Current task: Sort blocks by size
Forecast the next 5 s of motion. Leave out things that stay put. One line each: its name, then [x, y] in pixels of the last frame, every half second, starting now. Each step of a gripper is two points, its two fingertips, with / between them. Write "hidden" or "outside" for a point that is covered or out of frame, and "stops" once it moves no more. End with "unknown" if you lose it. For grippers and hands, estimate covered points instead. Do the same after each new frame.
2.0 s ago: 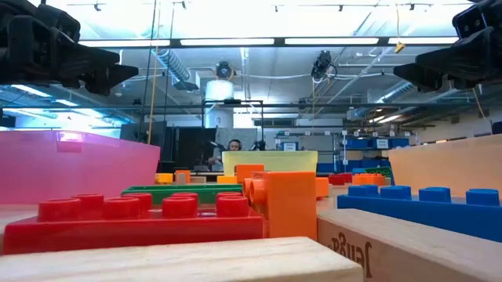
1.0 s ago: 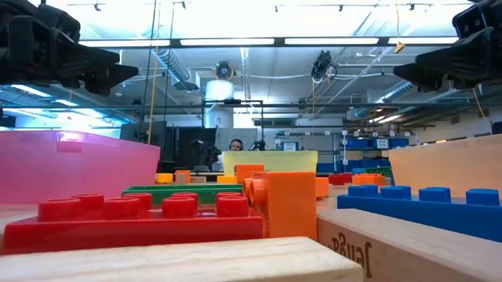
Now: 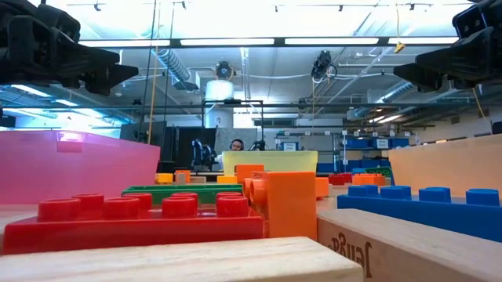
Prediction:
robot's left gripper: [136, 71]/[117, 58] [136, 71]/[117, 58] [136, 70]/[117, 57] [136, 65]/[117, 51] [136, 60]/[117, 45] [136, 60]/[117, 45] [136, 60]/[117, 45] [137, 61]/[120, 34] [136, 65]/[134, 34] [136, 84]/[153, 70] [178, 119]/[199, 107]

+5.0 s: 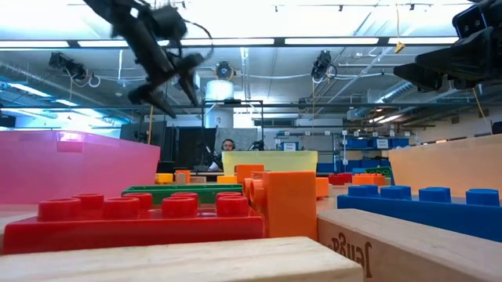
small wooden block: [180, 179] [180, 179] [180, 179] [180, 179] [196, 146] [246, 99] [264, 146] hidden hidden hidden hidden
robot's left gripper: [178, 119]/[199, 107] [176, 160]/[204, 152] [173, 181]/[201, 175] [179, 184]/[188, 182] [198, 147]/[203, 145] [249, 101]/[253, 99] [265, 152]/[271, 150] [265, 163]/[273, 161] [273, 125]/[280, 123] [275, 88]/[280, 86] [280, 73]/[286, 72]

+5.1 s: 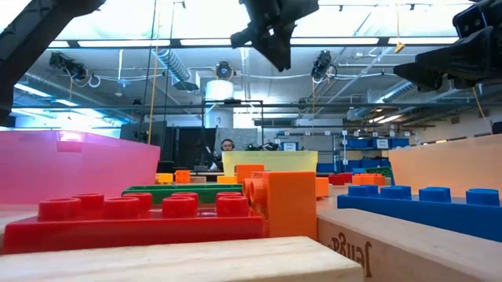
long yellow brick: [231, 181] [231, 181] [231, 181] [231, 181] [231, 181] [231, 181] [230, 180] [229, 178] [229, 178] [219, 159] [193, 110]
robot's left gripper: [283, 68]/[288, 66] [319, 43]/[325, 39] [301, 34]/[305, 30] [247, 59]/[249, 56] [237, 78]/[240, 74] [242, 95]/[254, 88] [233, 157]/[247, 157] [232, 180]/[247, 182] [232, 183]/[243, 185] [232, 184]/[238, 185] [227, 118]/[231, 116]

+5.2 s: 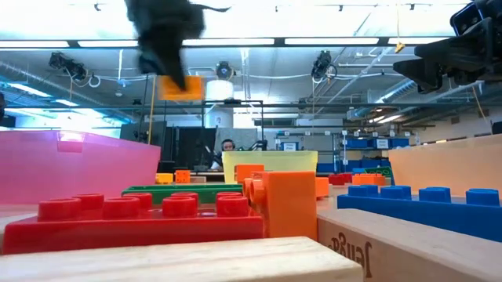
long yellow brick: [180, 88] [108, 110] hidden hidden hidden hidden hidden hidden hidden hidden hidden
robot's left gripper: [180, 96]/[183, 92] [72, 147]/[70, 147] [53, 166]/[43, 168] [117, 106]/[109, 101] [190, 60]/[192, 49] [225, 73]/[233, 62] [224, 88]/[233, 77] [209, 89]/[216, 80] [195, 75]/[200, 66] [189, 83]/[192, 74] [189, 83]/[193, 73]
robot's right gripper: [414, 55]/[393, 69] [414, 55]/[393, 69] [414, 55]/[393, 69] [414, 55]/[393, 69] [414, 54]/[393, 68] [414, 51]/[393, 66] [392, 34]/[387, 50] [345, 35]/[354, 43] [319, 98]/[326, 102] [339, 151]/[336, 151] [336, 176]/[330, 175]

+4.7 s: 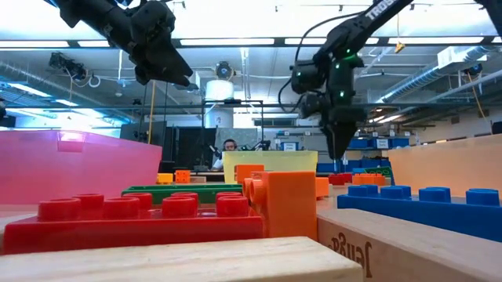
small red brick: [336, 179] [336, 179] [336, 179] [344, 155] [385, 80] [435, 100] [448, 139] hidden hidden hidden hidden
robot's left gripper: [189, 83]/[192, 74] [190, 83]/[193, 73] [190, 83]/[193, 73] [192, 80]/[195, 71] [193, 78]/[196, 70] [197, 74]/[200, 66] [199, 70]/[203, 62] [199, 70]/[203, 62] [199, 70]/[203, 62] [198, 74]/[202, 64] [198, 70]/[201, 59]
robot's right gripper: [337, 161]/[331, 160] [335, 181]/[331, 179] [335, 187]/[333, 186] [341, 166]/[342, 167] [374, 77]/[380, 82] [441, 100]/[452, 104] [453, 162]/[465, 164] [443, 165]/[469, 169] [439, 139]/[464, 143] [436, 44]/[446, 53] outside

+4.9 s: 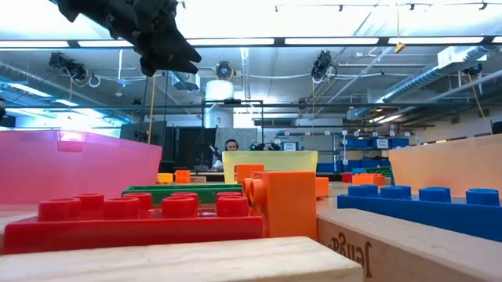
long blue brick: hidden hidden hidden hidden hidden hidden hidden [306, 62] [237, 18] hidden hidden
robot's left gripper: [198, 70]/[201, 59] [198, 70]/[201, 60] [198, 70]/[200, 60] [198, 70]/[201, 60] [199, 70]/[201, 59] [198, 70]/[201, 59] [204, 60]/[205, 47] [209, 44]/[209, 27] [214, 15]/outside outside outside
robot's right gripper: outside outside outside outside outside outside [408, 93]/[428, 107] [295, 71]/[310, 78] [226, 18]/[236, 31] outside/[220, 6] outside

